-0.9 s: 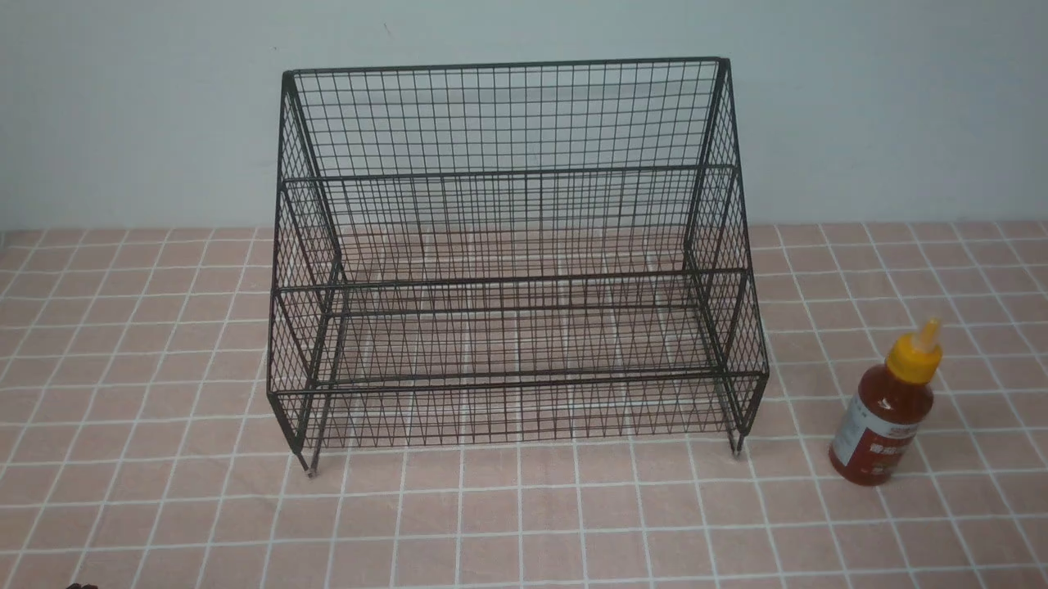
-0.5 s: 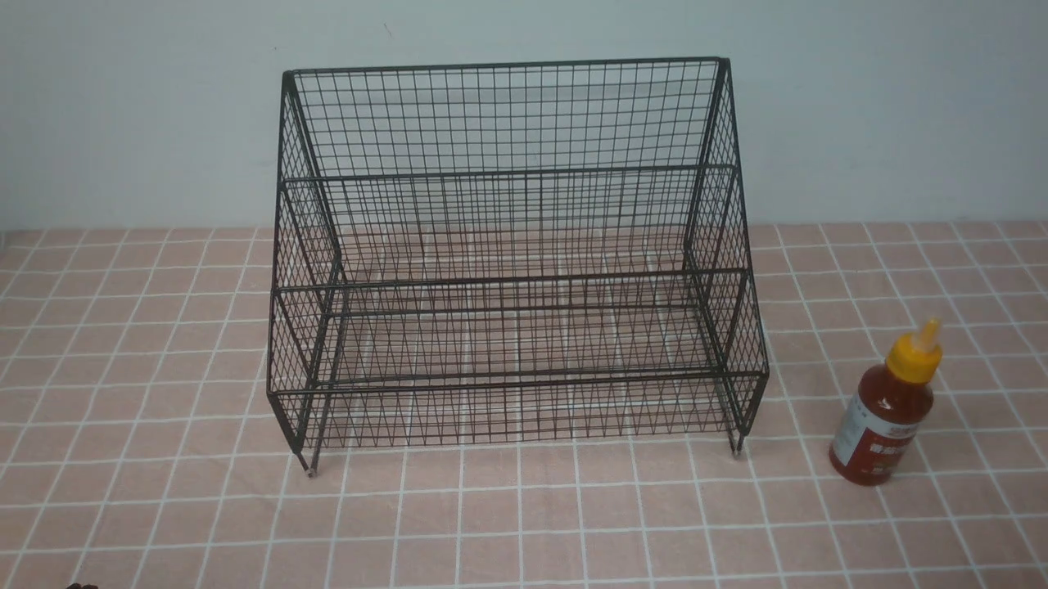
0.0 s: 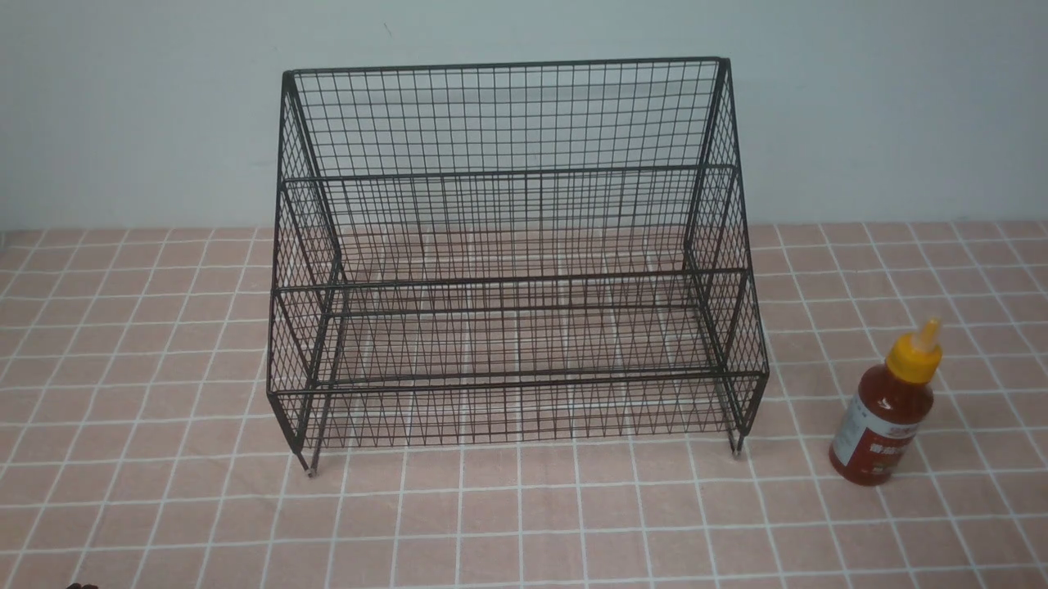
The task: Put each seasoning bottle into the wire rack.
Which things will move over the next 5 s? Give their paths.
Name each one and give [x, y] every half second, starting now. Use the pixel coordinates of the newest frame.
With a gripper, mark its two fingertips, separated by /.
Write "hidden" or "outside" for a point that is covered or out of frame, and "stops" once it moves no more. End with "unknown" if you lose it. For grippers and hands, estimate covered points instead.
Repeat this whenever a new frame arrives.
red sauce bottle with yellow cap: [884, 412] [884, 412] [884, 412] [884, 412] [884, 412] [884, 412] [948, 270] [775, 170] [681, 299] [684, 340] [684, 349]
robot's right gripper: outside outside outside outside [938, 257]/[1002, 253] [881, 329]/[924, 325] [961, 162]/[1007, 153] [760, 50]/[800, 32] [643, 208]/[674, 192] [649, 256]/[679, 241] [670, 233]/[722, 212]

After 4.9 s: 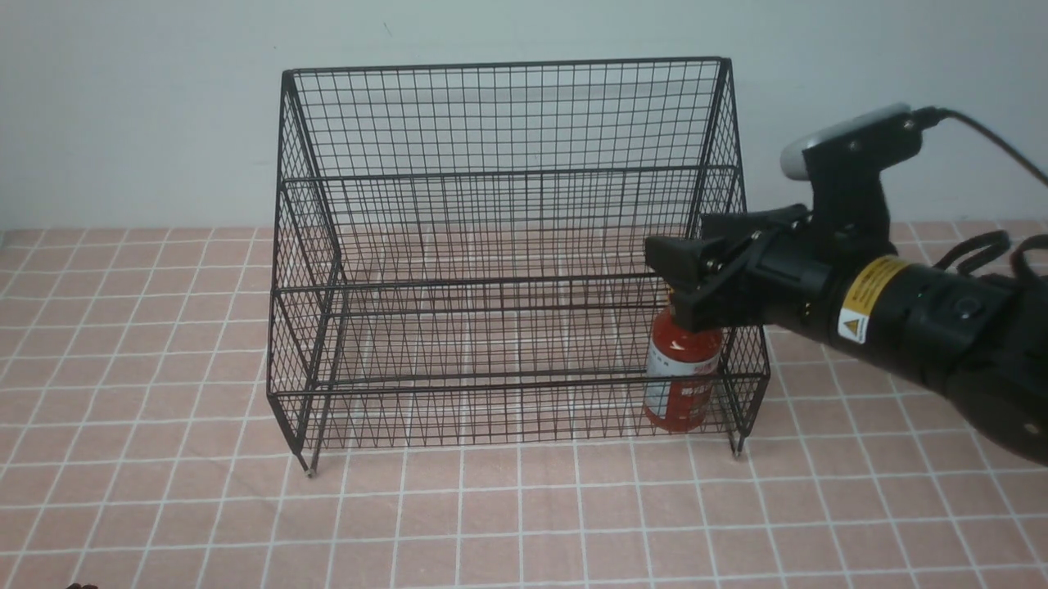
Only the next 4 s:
robot's right gripper: [654, 247]/[702, 228] [969, 145]/[1023, 132] outside outside outside outside outside stops

